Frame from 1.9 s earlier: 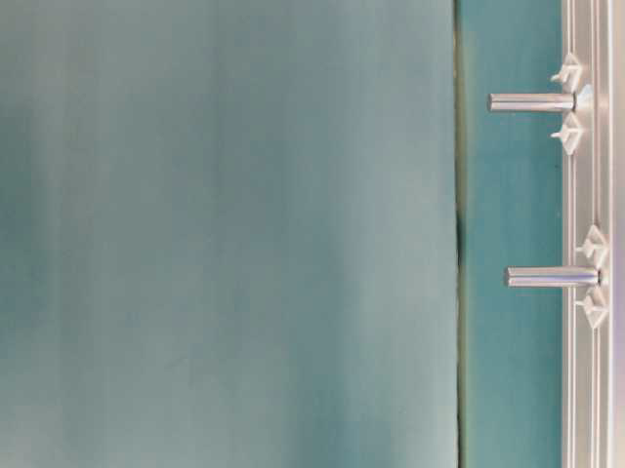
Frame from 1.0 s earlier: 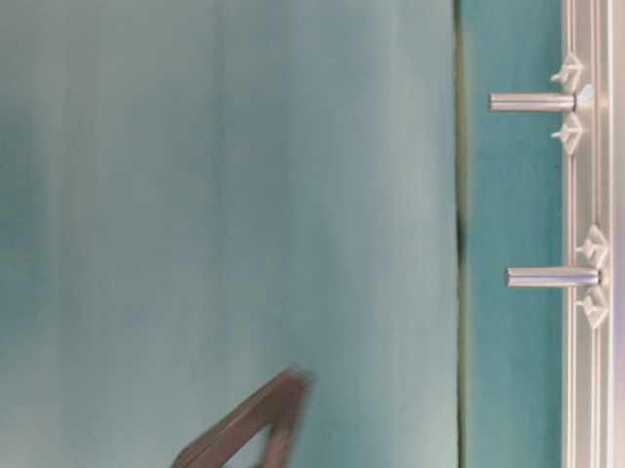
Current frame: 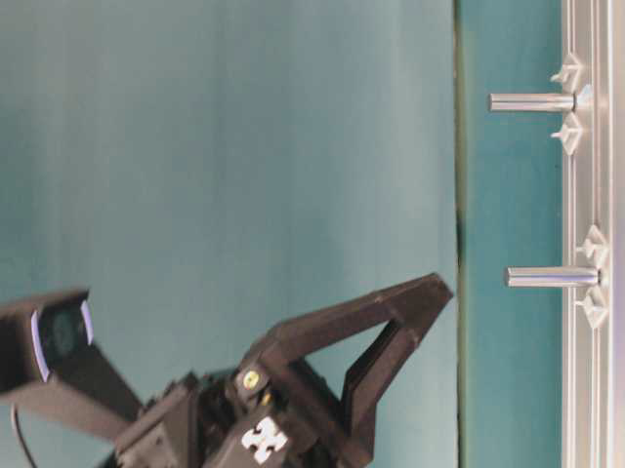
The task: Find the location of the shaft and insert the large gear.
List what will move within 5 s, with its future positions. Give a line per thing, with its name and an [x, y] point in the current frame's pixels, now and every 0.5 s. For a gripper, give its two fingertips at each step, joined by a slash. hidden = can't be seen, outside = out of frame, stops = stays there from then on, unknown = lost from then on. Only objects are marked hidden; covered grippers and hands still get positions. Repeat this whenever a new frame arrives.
robot's left gripper: [412, 285]/[414, 286] [498, 278]/[502, 279] [582, 297]/[588, 298] [620, 326]/outside outside outside outside outside outside outside outside

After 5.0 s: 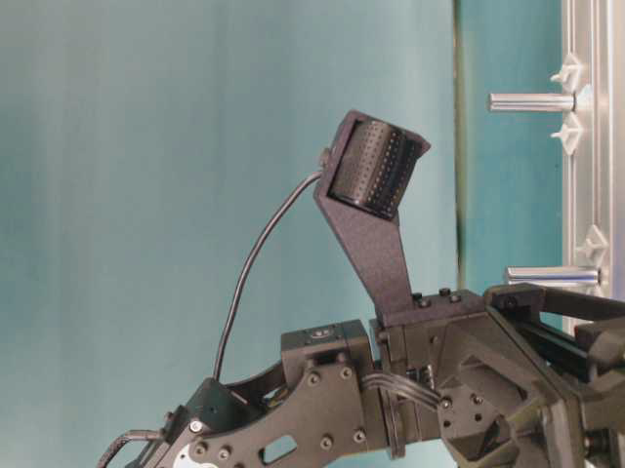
large blue gear: hidden hidden hidden [623, 291] [557, 256] [501, 204] [477, 155] [454, 107] [459, 94] [464, 82] [473, 89]
robot's left gripper: outside outside outside [616, 293]/outside [490, 229]/[550, 262] [408, 187]/[447, 206] [386, 147]/[419, 162] [394, 100]/[427, 107] [410, 71]/[444, 74] [409, 76]/[442, 78] [432, 79]/[467, 81]

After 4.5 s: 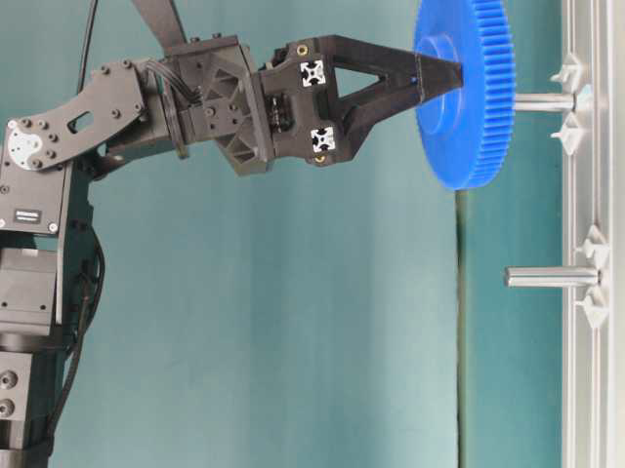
large blue gear: [464, 82] [472, 88] [481, 95] [489, 101] [488, 102] [487, 102] [487, 102] [486, 104] [486, 99] stops
robot's left gripper: [410, 76]/[443, 78] [430, 79]/[466, 81] [447, 97]/[483, 101] [444, 117]/[478, 120] [440, 117]/[474, 120] [438, 118]/[471, 120] [438, 118]/[470, 121] [437, 122]/[467, 124] [434, 104]/[466, 98] [439, 109]/[471, 103] [437, 118]/[479, 104]

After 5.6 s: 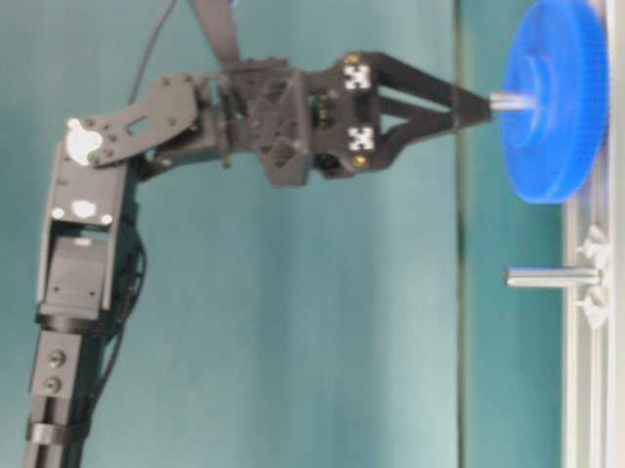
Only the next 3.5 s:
robot's left gripper: [440, 122]/[483, 105] [438, 114]/[480, 96] [394, 96]/[428, 74] [355, 92]/[381, 70] [346, 95]/[370, 73] stops

